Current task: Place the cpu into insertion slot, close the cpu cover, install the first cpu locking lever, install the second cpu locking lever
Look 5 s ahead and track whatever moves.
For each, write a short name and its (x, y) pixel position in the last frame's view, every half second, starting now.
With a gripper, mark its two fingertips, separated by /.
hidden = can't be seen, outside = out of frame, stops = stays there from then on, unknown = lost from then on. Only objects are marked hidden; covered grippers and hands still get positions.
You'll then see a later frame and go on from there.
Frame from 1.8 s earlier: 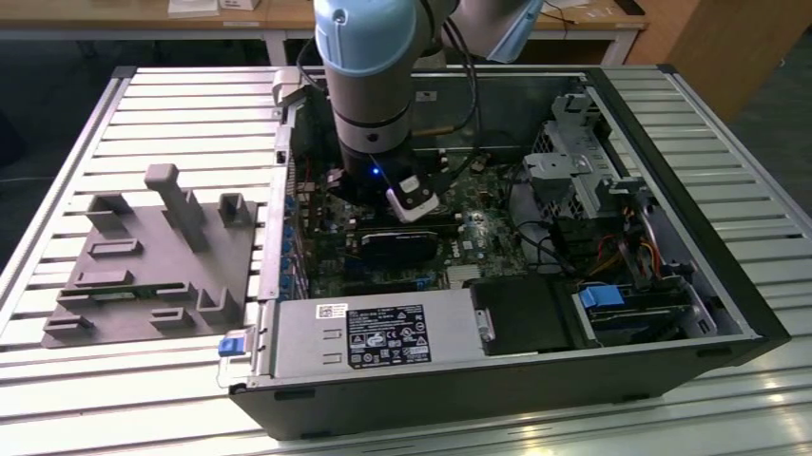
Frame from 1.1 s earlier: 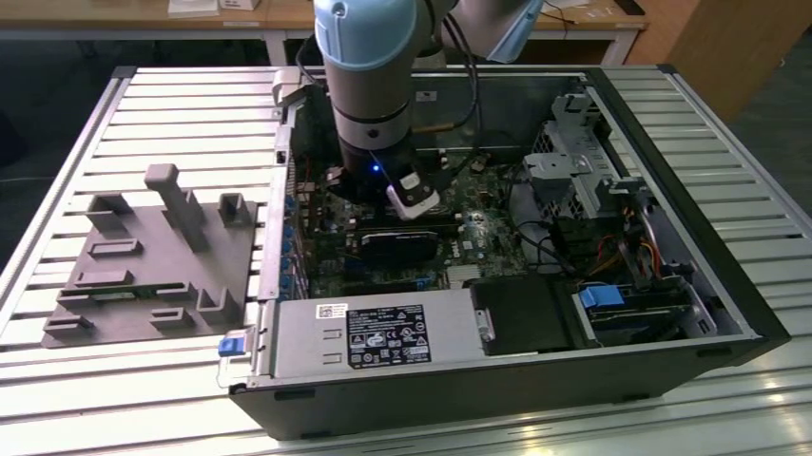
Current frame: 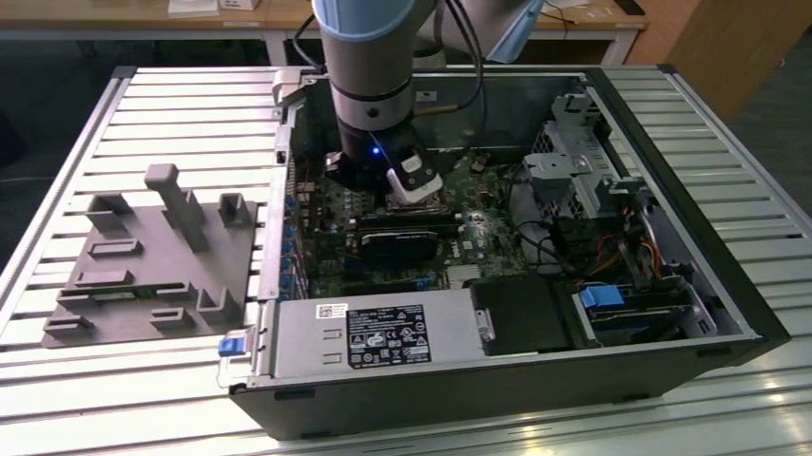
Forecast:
gripper: (382, 207)/(382, 207) (383, 207)/(382, 207) (390, 207)/(390, 207) (401, 206)/(401, 206) (409, 206)/(409, 206) (412, 207)/(412, 207) (413, 204)/(413, 204) (414, 200)/(414, 200) (416, 195)/(416, 196) (418, 192)/(417, 192) (418, 189)/(418, 189)

